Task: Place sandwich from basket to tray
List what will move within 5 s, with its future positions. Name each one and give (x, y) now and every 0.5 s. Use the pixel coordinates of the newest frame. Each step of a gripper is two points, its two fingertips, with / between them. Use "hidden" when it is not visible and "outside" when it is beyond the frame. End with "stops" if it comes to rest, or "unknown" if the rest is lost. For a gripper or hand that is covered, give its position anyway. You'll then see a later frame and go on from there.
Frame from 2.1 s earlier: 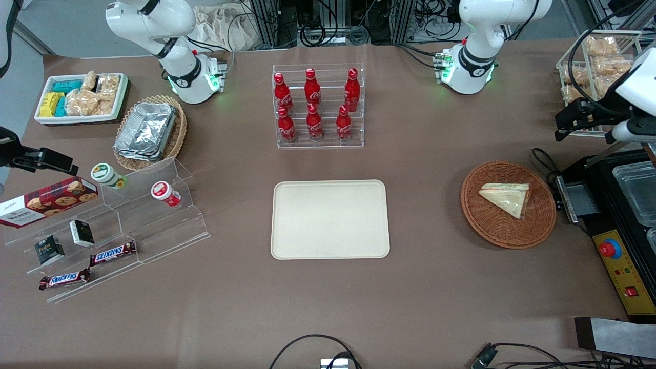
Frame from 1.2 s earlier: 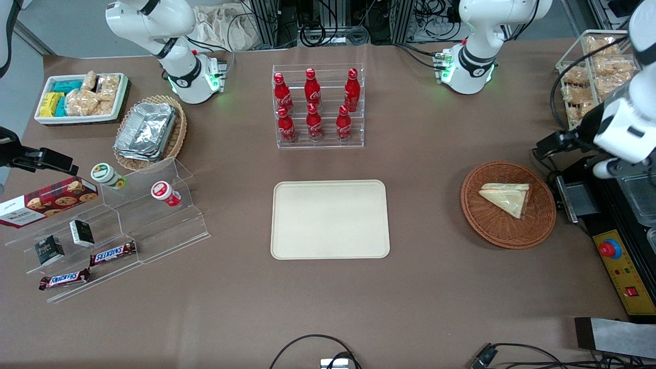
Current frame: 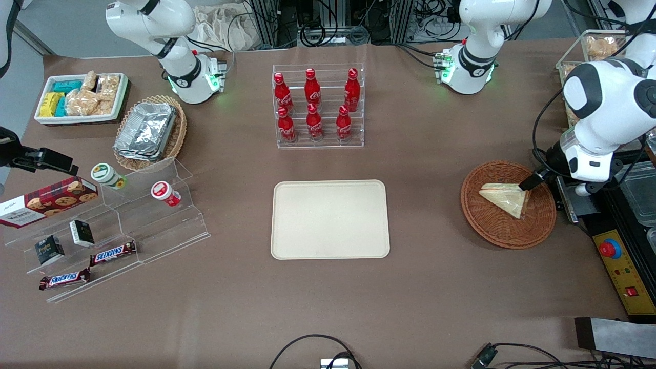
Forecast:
triangular sandwich: (507, 197) (507, 197) (507, 197) (507, 197) (505, 198) (505, 196) (503, 188) (463, 183) (411, 192) (380, 201) (367, 208)
gripper: (522, 187)/(542, 170) (522, 191)/(537, 173) (518, 198)/(530, 180) (514, 203)/(526, 184) (509, 203)/(517, 190) (511, 201)/(513, 197) (516, 185)/(520, 183) (464, 180)/(470, 179) (413, 182)/(419, 183) (381, 195)/(386, 196) (366, 200)/(371, 200)

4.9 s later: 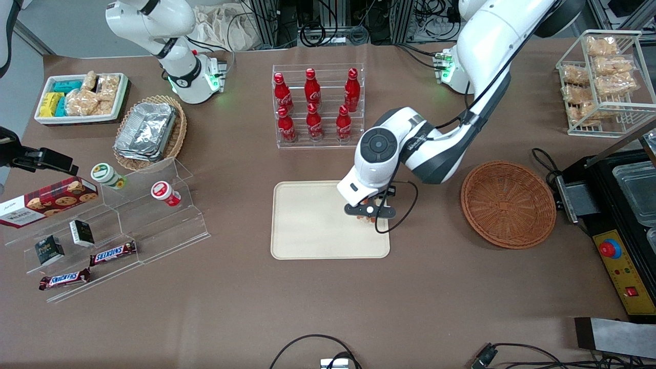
gripper: (367, 198)/(372, 199) (365, 203)/(370, 204) (361, 208)/(366, 208) (360, 212)/(365, 212) (360, 213)/(369, 213) (352, 217)/(379, 215) (369, 226)/(400, 220) (407, 235)/(441, 223) (446, 234)/(482, 222) (505, 211)/(546, 207) (545, 186)/(591, 187)

